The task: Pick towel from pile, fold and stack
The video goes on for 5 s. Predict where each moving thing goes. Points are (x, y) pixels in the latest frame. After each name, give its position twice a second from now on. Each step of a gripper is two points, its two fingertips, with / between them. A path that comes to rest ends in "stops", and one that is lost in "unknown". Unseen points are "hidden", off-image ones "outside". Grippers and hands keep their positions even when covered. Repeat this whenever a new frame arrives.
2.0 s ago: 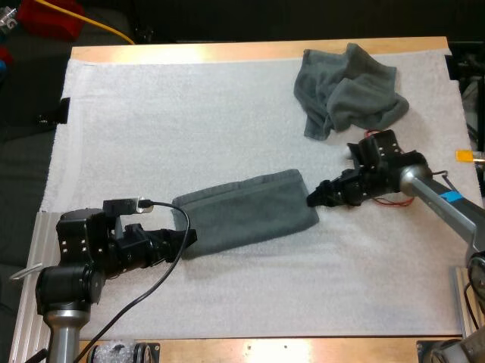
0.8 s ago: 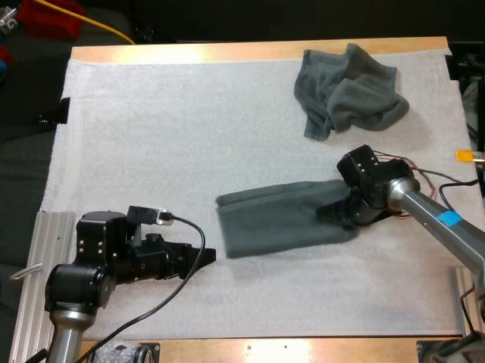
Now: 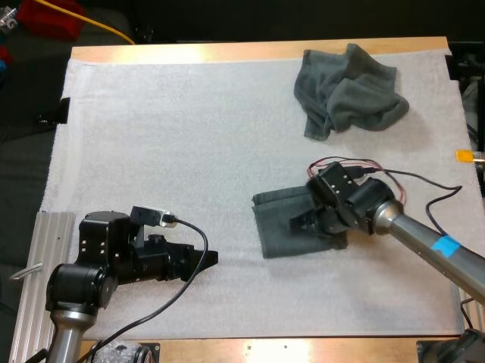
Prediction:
robot's right gripper: (322, 219)/(323, 218) (285, 233)/(286, 233) (259, 235)/(281, 229) (246, 223)/(266, 216) (271, 218)/(295, 209) (313, 209)/(330, 199) (325, 198)/(325, 198) (307, 200)/(308, 200) (284, 194)/(284, 194) (275, 188)/(289, 185) (298, 210)/(323, 201)

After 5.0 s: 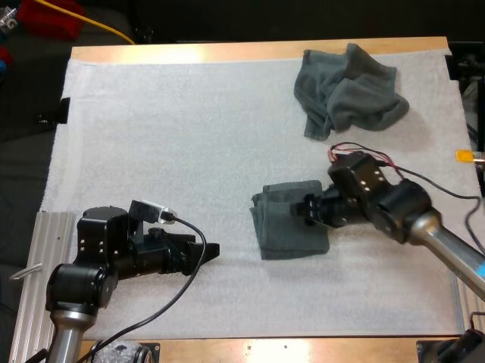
dark gray towel: (291, 220) (291, 220) (291, 220) (291, 220) (292, 220) (292, 220) (279, 215) (262, 208) (234, 203) (187, 200) (141, 198)
robot's left gripper: (199, 242)/(220, 245) (202, 239)/(222, 237) (212, 231)/(235, 227) (242, 229)/(266, 222) (252, 234)/(274, 223) (272, 230)/(294, 219) (290, 236)/(307, 228) (281, 227)/(282, 226) (216, 198)/(217, 198) (151, 198)/(153, 198) (129, 200)/(130, 200)
robot's right gripper: (298, 210)/(323, 201) (319, 221)/(352, 207) (323, 219)/(357, 205) (323, 220)/(357, 205) (323, 220)/(357, 205) (323, 220)/(357, 205) (323, 220)/(357, 205) (323, 220)/(357, 205) (323, 220)/(357, 205) (321, 222)/(355, 207) (305, 212)/(335, 195)

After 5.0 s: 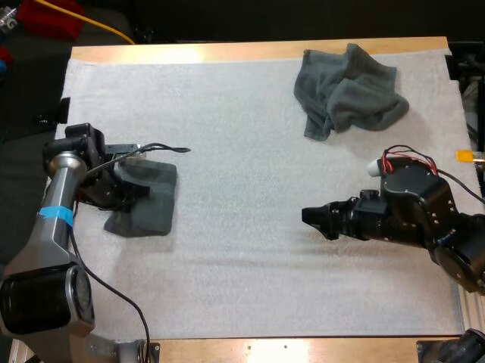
robot's left gripper: (129, 200)/(130, 200) (121, 201)/(133, 199) (90, 191)/(121, 186) (101, 167)/(133, 161) (140, 158)/(173, 157) (126, 164)/(162, 164) (99, 177)/(140, 179) (84, 219)/(126, 220) (63, 265)/(108, 266) (52, 307)/(98, 307) (59, 329)/(103, 332)
robot's right gripper: (305, 212)/(335, 195) (305, 213)/(334, 196) (304, 214)/(334, 196) (305, 214)/(334, 196) (352, 193)/(388, 178) (417, 174)/(459, 166) (430, 200)/(470, 178) (436, 206)/(481, 186) (457, 230)/outside (476, 271)/outside (477, 294)/outside

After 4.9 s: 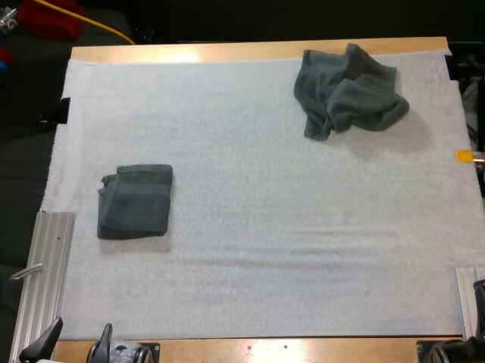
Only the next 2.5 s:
robot's left gripper: (59, 328)/(103, 331) (61, 319)/(106, 323) (76, 284)/(119, 288) (104, 269)/(142, 273) stops
robot's right gripper: (479, 292)/outside (470, 279)/outside (450, 256)/outside (440, 256)/outside (433, 261)/(479, 255) (433, 261)/(479, 255)

